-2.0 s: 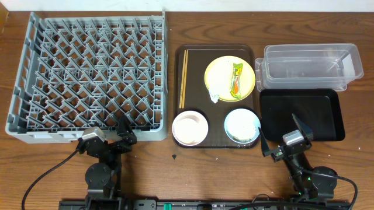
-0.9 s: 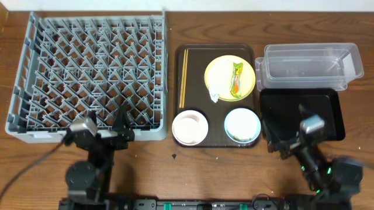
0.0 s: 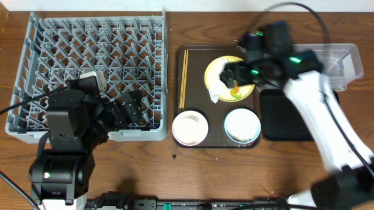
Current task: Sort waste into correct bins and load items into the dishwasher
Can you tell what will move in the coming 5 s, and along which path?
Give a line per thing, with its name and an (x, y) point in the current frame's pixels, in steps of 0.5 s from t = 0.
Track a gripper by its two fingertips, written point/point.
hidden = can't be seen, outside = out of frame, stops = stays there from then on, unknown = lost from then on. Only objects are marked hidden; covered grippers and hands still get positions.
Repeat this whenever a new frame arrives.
crumpled white napkin: (219, 82) (219, 82) (223, 71) (264, 53) (281, 62) (295, 69) (295, 69) (295, 69) hidden hidden hidden
green and yellow snack wrapper: (236, 80) (236, 80) (234, 80) (234, 80) (234, 80) (239, 78) (263, 69) (294, 62) hidden hidden hidden
robot's left gripper: (110, 100)/(139, 93) (110, 102)/(140, 94) (110, 102)/(140, 94) (110, 102)/(140, 94) (110, 102)/(140, 94) (110, 102)/(140, 94) (110, 102)/(140, 94) (110, 102)/(140, 94) (110, 102)/(140, 94) (110, 104)/(140, 96) (108, 113)/(138, 106)
robot's right gripper: (221, 76)/(243, 73) (211, 74)/(225, 74) (225, 70)/(225, 70) (287, 58)/(290, 60) (248, 54)/(263, 58) (224, 80)/(242, 81) (235, 80)/(235, 80) (298, 54)/(299, 55) (286, 54)/(296, 61) (225, 81)/(239, 79) (193, 117)/(202, 113)

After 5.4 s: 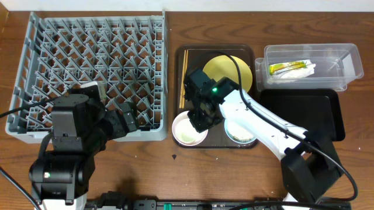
white cup: (189, 128) (192, 110) (195, 91) (189, 94) (183, 99) (173, 97) (120, 103) (97, 113) (95, 119) hidden hidden
robot's left gripper: (103, 115)/(134, 106) (108, 113)/(139, 106) (154, 99)/(173, 101) (172, 106)/(180, 110) (174, 107)/(178, 110) (170, 103)/(177, 105) (118, 119)/(134, 110) (86, 125)/(102, 113) (87, 128)/(110, 109) (121, 105)/(148, 101) (129, 106)/(159, 107)
robot's right gripper: (196, 127)/(204, 123) (208, 125)/(208, 125) (207, 77)/(207, 77) (185, 91)/(185, 91) (182, 92)/(183, 88) (186, 89)/(190, 80) (205, 94)/(213, 89) (197, 102)/(207, 94) (198, 103)/(209, 95) (226, 107)/(242, 106) (220, 124)/(231, 122)

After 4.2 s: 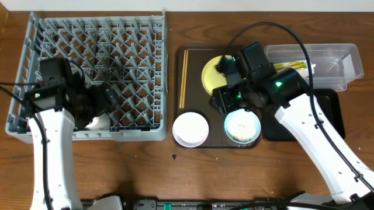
light blue bowl: (243, 125) (243, 125) (244, 124) (247, 122) (267, 112) (285, 102) (285, 99) (286, 99) (285, 101) (288, 104) (297, 100)
rice food scraps: (242, 127) (243, 126) (244, 126) (247, 124) (269, 118) (289, 116) stops
robot's left gripper: (95, 114)/(118, 98) (130, 106)/(158, 107) stops
robot's right gripper: (212, 102)/(227, 98) (225, 114)/(239, 113) (223, 126)/(227, 125) (229, 124)/(229, 124) (255, 108)/(255, 108) (284, 94)/(284, 94) (284, 91)/(284, 91) (286, 92)/(286, 92) (285, 95)/(285, 95) (286, 99)/(286, 99) (295, 91)/(295, 91)

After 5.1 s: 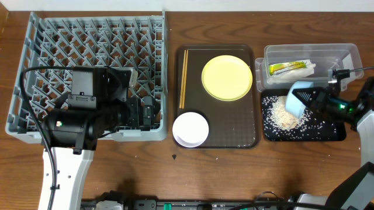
light blue bowl: (299, 99) (293, 95) (288, 91) (295, 93) (296, 95) (265, 110) (238, 123) stops
robot's left gripper: (129, 106)/(159, 107) (129, 106)/(159, 107) (129, 106)/(159, 107) (129, 106)/(159, 107) (129, 106)/(159, 107) (129, 106)/(159, 107) (129, 106)/(159, 107) (151, 90)/(181, 94) (185, 73)/(198, 76) (182, 79)/(190, 80) (183, 81)/(192, 82)
robot's right gripper: (294, 91)/(294, 91) (288, 90)/(288, 90) (284, 87)/(284, 87) (287, 91)/(287, 91) (295, 92)/(295, 92) (242, 113)/(242, 113) (216, 128)/(227, 125) (248, 88)/(265, 89) (249, 96)/(266, 98) stops

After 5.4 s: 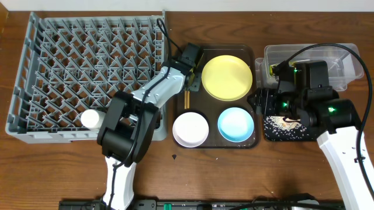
wooden chopstick: (189, 79) (188, 79) (187, 79) (191, 80) (196, 82) (177, 79) (152, 77) hidden (154, 89) stops
robot's left gripper: (183, 80)/(193, 82) (191, 84)/(201, 87) (188, 79)/(199, 82) (187, 83)/(198, 85) (194, 88)/(195, 88) (184, 75)/(186, 75) (151, 77)/(153, 77) (163, 68)/(173, 69) (182, 78)/(191, 80) (186, 80)/(194, 82) (186, 81)/(195, 83)

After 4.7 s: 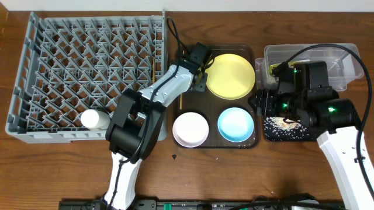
light blue bowl: (236, 124) (235, 124) (235, 124) (234, 124) (234, 124) (234, 124) (234, 124) (234, 124) (234, 124) (230, 119) (153, 80)
wooden chopstick: (182, 80) (185, 81) (188, 82) (191, 83) (153, 73) (155, 86) hidden hidden (155, 86) stops
robot's left gripper: (188, 82)/(197, 83) (180, 78)/(189, 80) (188, 82)/(194, 83) (191, 83)/(192, 83) (152, 68)/(153, 68) (151, 76)/(162, 76) (188, 87)/(203, 90) (204, 98)/(218, 102) (219, 118)/(224, 120) (219, 121)/(220, 121) (131, 68)/(132, 68)
robot's right gripper: (249, 100)/(266, 101) (249, 100)/(266, 101) (250, 100)/(266, 102) (250, 100)/(266, 102) (250, 100)/(266, 102) (250, 101)/(266, 102) (251, 103)/(267, 105) (263, 103)/(282, 108) stops

